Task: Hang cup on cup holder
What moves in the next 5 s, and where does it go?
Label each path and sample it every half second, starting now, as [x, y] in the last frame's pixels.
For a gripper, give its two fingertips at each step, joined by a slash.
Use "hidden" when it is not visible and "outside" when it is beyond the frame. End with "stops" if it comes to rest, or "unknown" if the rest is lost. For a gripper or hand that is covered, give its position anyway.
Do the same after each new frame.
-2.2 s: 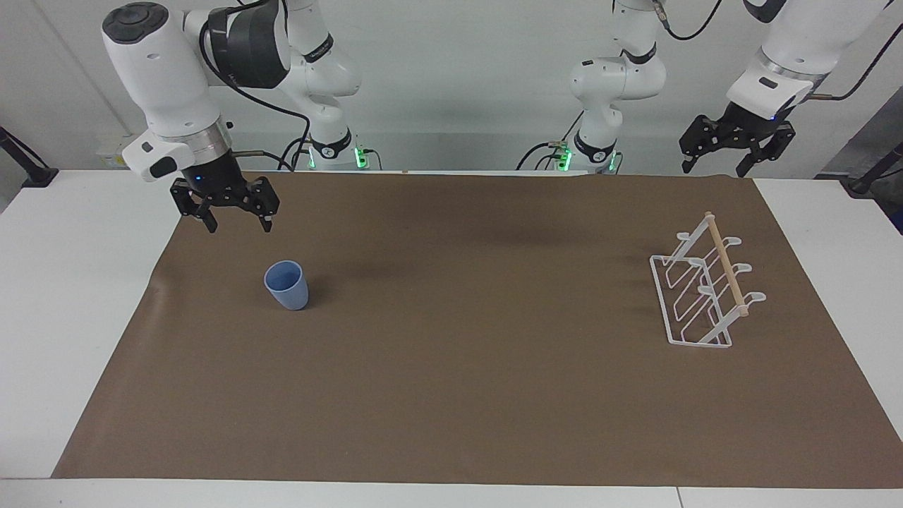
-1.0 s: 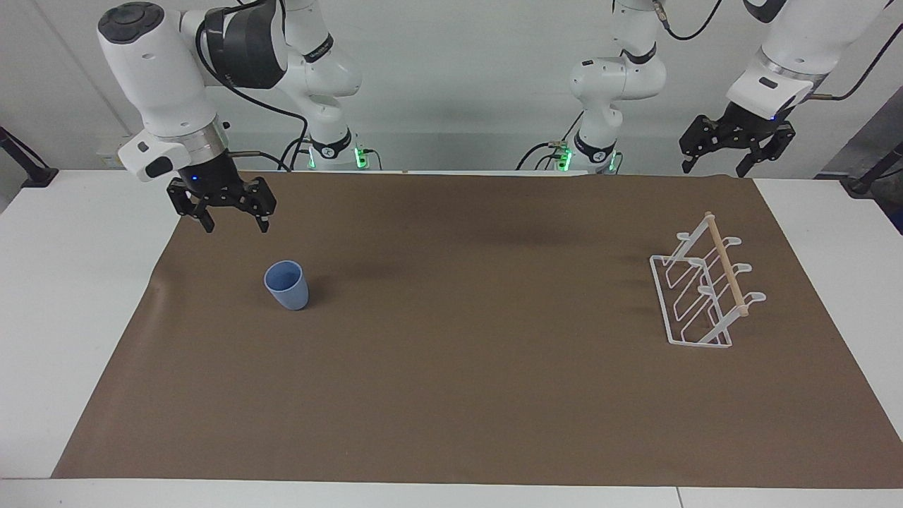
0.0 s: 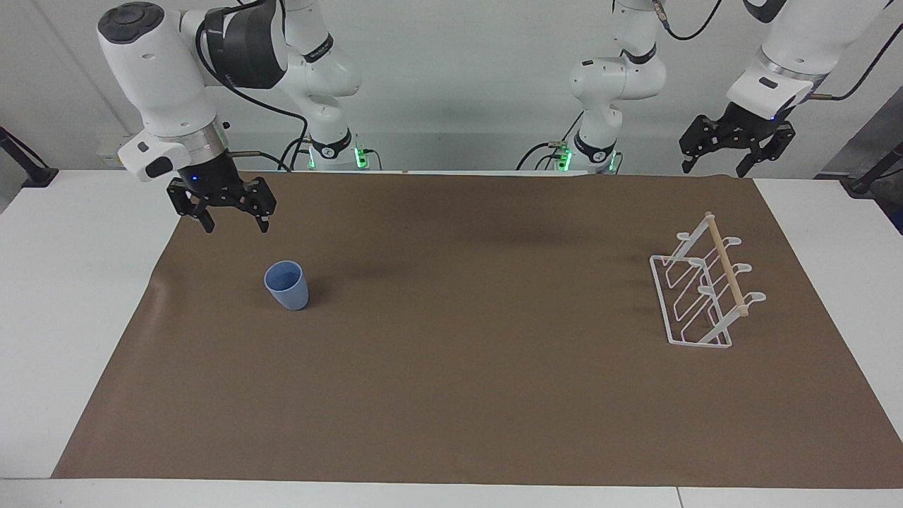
robot's right gripper: [213, 229]/[264, 229] [210, 229]/[261, 229] [214, 230]/[264, 230] [222, 243]/[271, 243] [227, 252]/[273, 252] [238, 264]/[281, 264] [245, 275]/[287, 274] [246, 284]/[288, 282] [250, 285]/[291, 283] stops

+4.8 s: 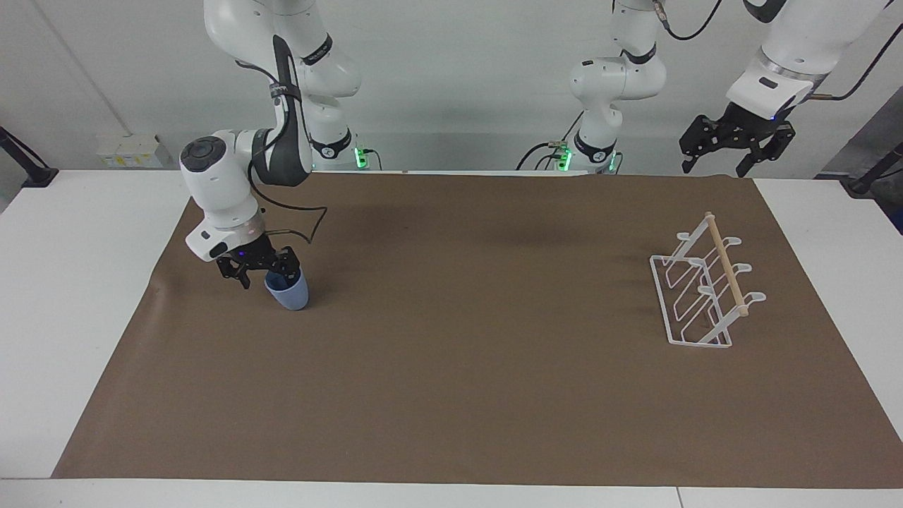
blue plastic cup: [286, 285] [288, 285] [286, 288] [283, 288] [274, 286] [262, 272] [257, 251] [257, 233] [264, 226] [291, 219] [345, 208]
robot's right gripper: [250, 287]/[290, 285] [266, 289]/[275, 289] [269, 289]/[271, 289] [268, 289]/[270, 289] [256, 288]/[259, 288] [242, 275]/[245, 275] [234, 250]/[237, 250] [233, 231]/[236, 231] [235, 227]/[238, 226] [272, 223]/[275, 222] [328, 213]/[331, 212]

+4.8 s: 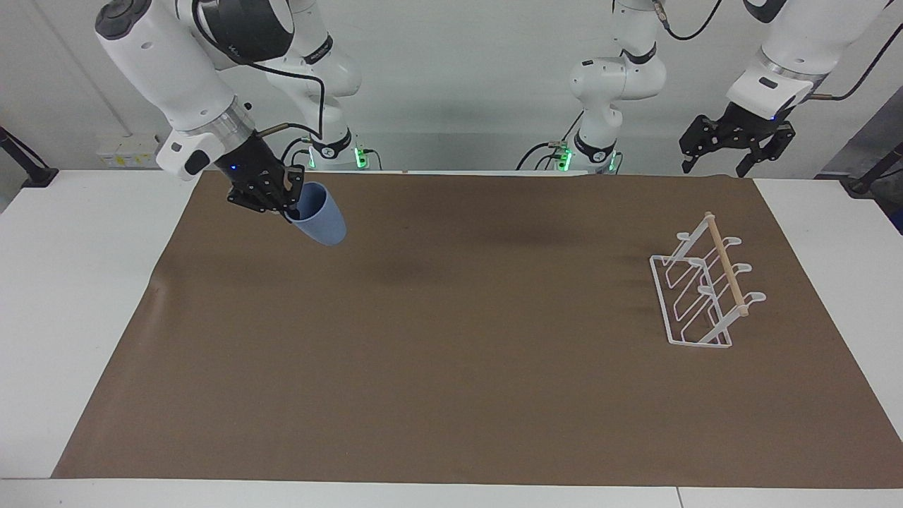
blue plastic cup: [316, 213] [380, 202] [432, 199] [469, 199] [497, 195] [537, 194] [551, 196] [549, 198] [548, 198] stops
robot's left gripper: [689, 169]/[739, 172] [689, 169]/[739, 172] [689, 169]/[739, 172] [688, 168]/[739, 171] [690, 161]/[740, 163] [679, 160]/[729, 181] [664, 163]/[706, 197] [620, 175]/[652, 211] [596, 201]/[621, 242] [570, 188]/[590, 228] [555, 189]/[572, 227]
robot's right gripper: [295, 219]/[297, 218] [359, 207]/[361, 207] [411, 203]/[412, 203] [451, 198]/[452, 198] [480, 188]/[481, 189] [528, 185]/[529, 185] [534, 187]/[535, 188] [533, 189]/[534, 190] [532, 190]/[533, 191] [531, 191]/[531, 192] [526, 195]/[527, 195]

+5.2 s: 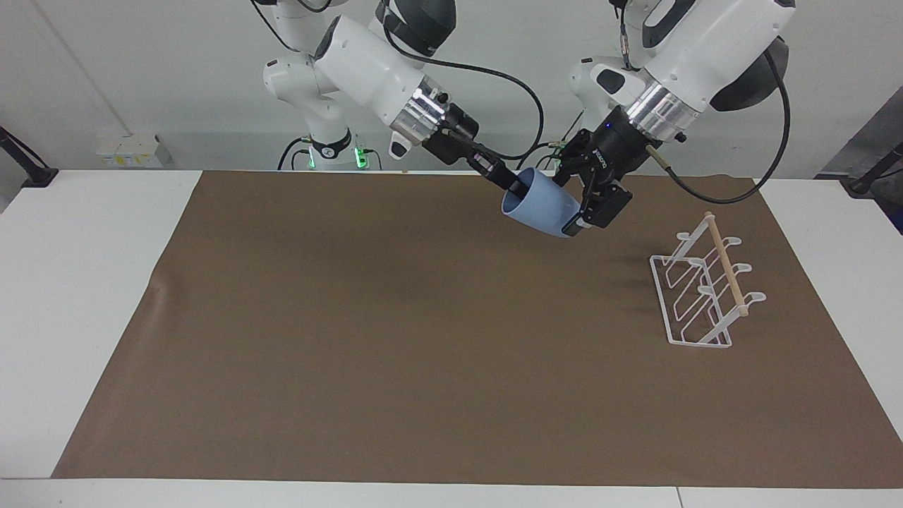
blue plastic cup: [542, 203] [540, 203] [541, 204] [546, 206] [548, 208] [573, 223] [621, 237] [672, 251] [699, 268] [727, 272] [733, 273]
robot's left gripper: [552, 194]/[569, 232] [552, 208]/[564, 237] [552, 208]/[564, 237] [556, 209]/[569, 239] [558, 210]/[571, 240] [585, 224]/[601, 253] [637, 237]/[656, 264] [686, 239]/[706, 265] [717, 253]/[734, 280] [746, 256]/[760, 284] [755, 255]/[766, 284]
robot's right gripper: [527, 195]/[528, 195] [526, 195]/[527, 196] [526, 195]/[527, 196] [526, 188]/[534, 195] [519, 182]/[534, 195] [516, 185]/[535, 193] [462, 215]/[501, 206] [390, 241]/[438, 223] [301, 221]/[353, 214] [242, 232]/[293, 229] [254, 227]/[302, 225]

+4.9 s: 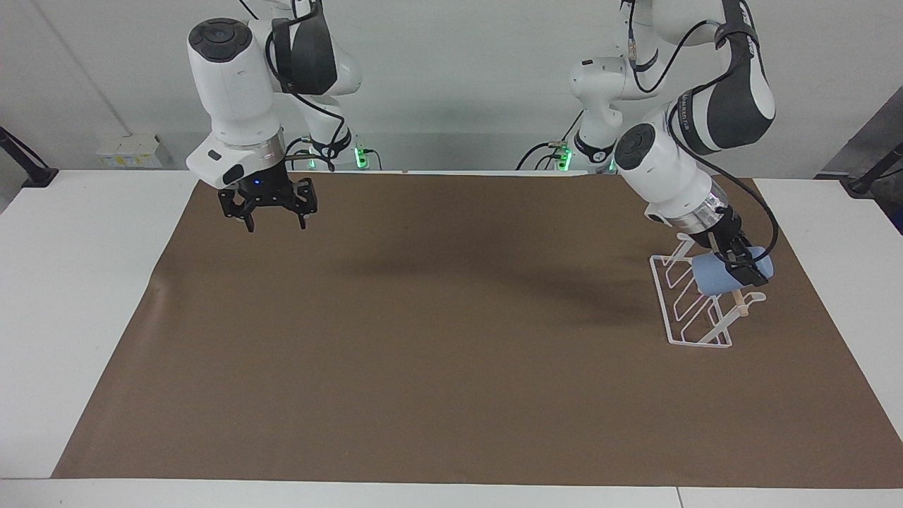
blue plastic cup: [732, 271] [737, 281] [711, 296] [689, 300] stops
robot's left gripper: [753, 253]/[764, 282] [759, 265]/[769, 293] [756, 265]/[767, 296] [757, 261]/[770, 297] [749, 241]/[770, 276] [702, 207]/[743, 235] [679, 197]/[730, 215] [692, 173]/[747, 185] [693, 166]/[748, 173] stops

